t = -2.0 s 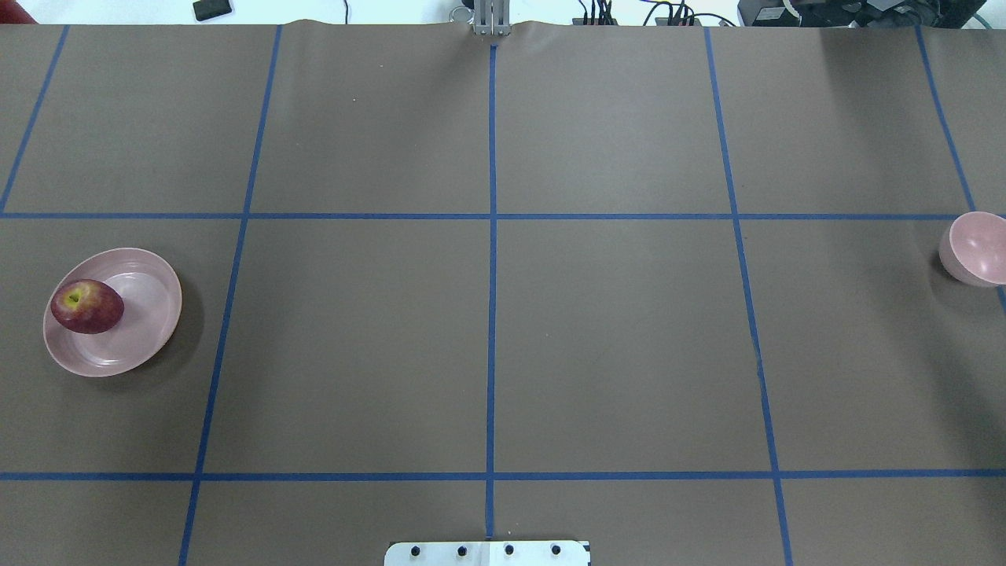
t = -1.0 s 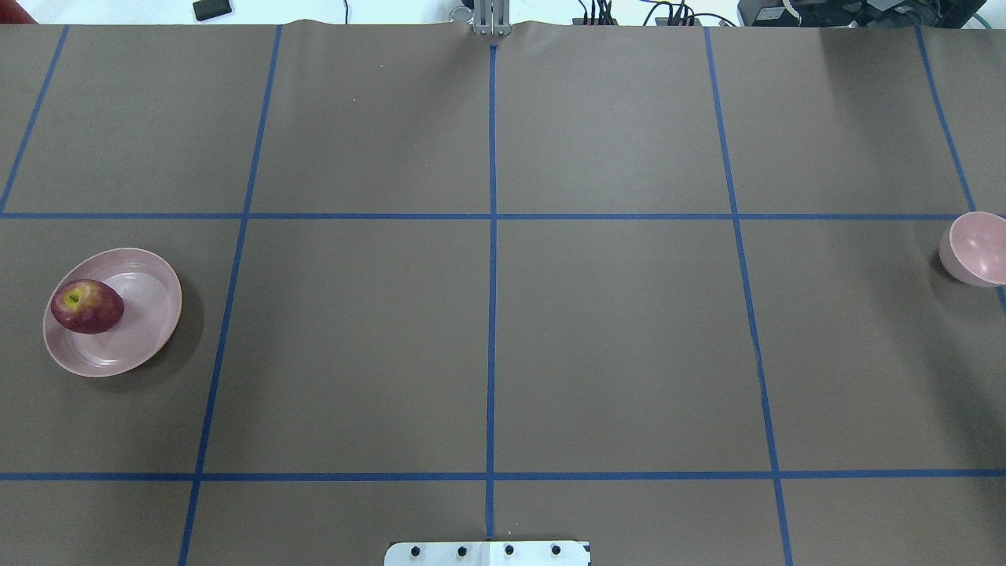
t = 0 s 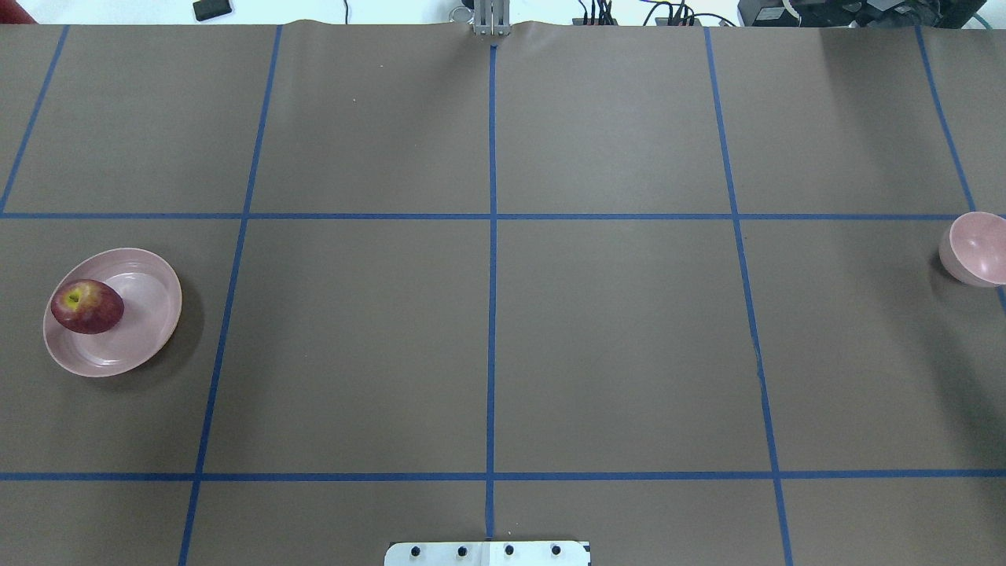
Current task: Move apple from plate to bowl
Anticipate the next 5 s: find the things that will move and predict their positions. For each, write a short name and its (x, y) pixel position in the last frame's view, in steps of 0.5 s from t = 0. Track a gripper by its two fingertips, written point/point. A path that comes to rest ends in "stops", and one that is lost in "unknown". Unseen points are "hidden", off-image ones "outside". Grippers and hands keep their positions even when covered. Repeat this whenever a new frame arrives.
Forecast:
pink bowl: (978, 248) (978, 248) (978, 248) (978, 248) (978, 249) (975, 256) (948, 224) (789, 209) (615, 209) (531, 225) (501, 244)
robot's right gripper: outside outside outside (993, 249)/outside (993, 261)/outside (1004, 265)/outside (987, 228)/(990, 227) (839, 204)/(842, 203) (638, 211)/(641, 211) (567, 230)/(570, 230) (536, 247)/(539, 247)

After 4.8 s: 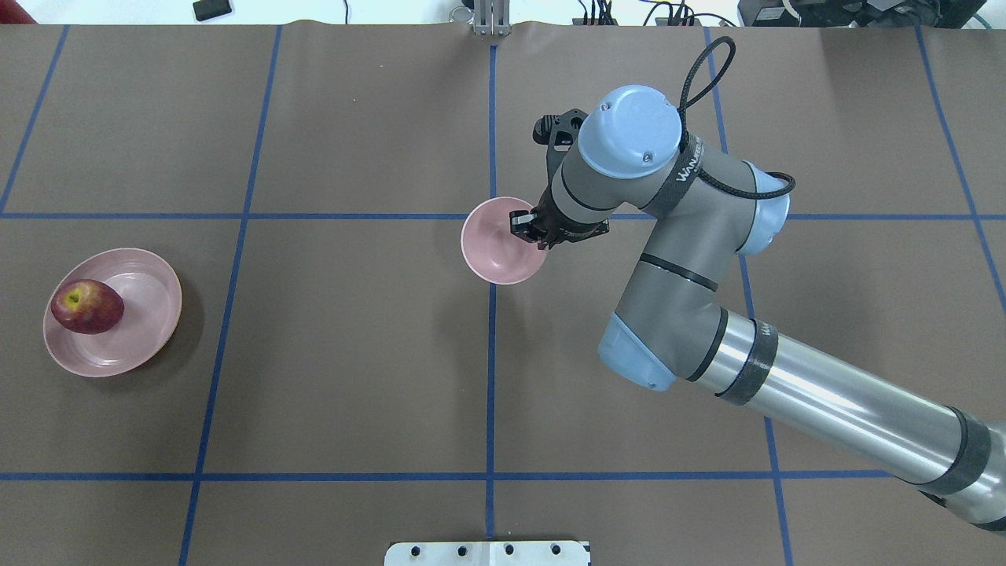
pink bowl: (505, 241) (494, 250) (484, 260) (498, 265) stops
red apple: (86, 307) (86, 307) (86, 307) (86, 307) (86, 307) (86, 307) (86, 307) (86, 307) (88, 307) (108, 300) (209, 277)
robot's left gripper: outside outside outside outside outside/(57, 256) (33, 283)/(96, 280) (48, 296)/(109, 295) (52, 300)/(112, 301) (60, 307)/(117, 309) (80, 307)/(129, 308) (175, 271)/(229, 262)
robot's right gripper: (543, 243)/(546, 243) (520, 252)/(523, 252) (522, 266)/(525, 266) (537, 276)/(542, 276) (534, 268)/(584, 273) (617, 248)/(676, 257) (715, 246)/(775, 250) (778, 245)/(839, 245) (828, 233)/(890, 231) (884, 217)/(947, 214) outside

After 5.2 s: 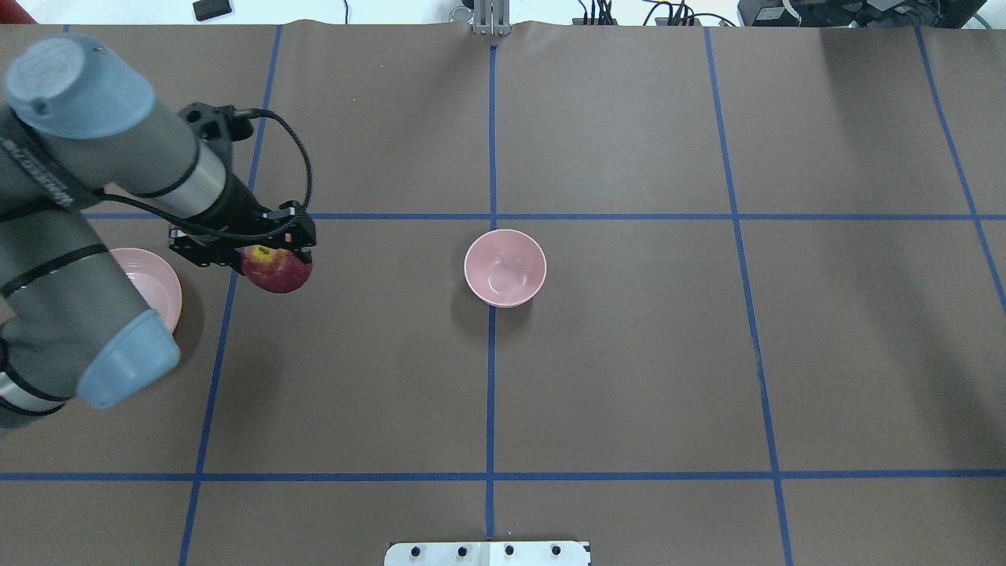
red apple: (277, 264) (426, 254) (500, 253) (502, 260) stops
robot's left gripper: (254, 267)/(310, 257) (411, 254)/(465, 245) (474, 257)/(523, 249) (482, 266)/(529, 258) (480, 265)/(538, 255) (367, 269)/(434, 266) (74, 230)/(140, 244) outside outside outside outside

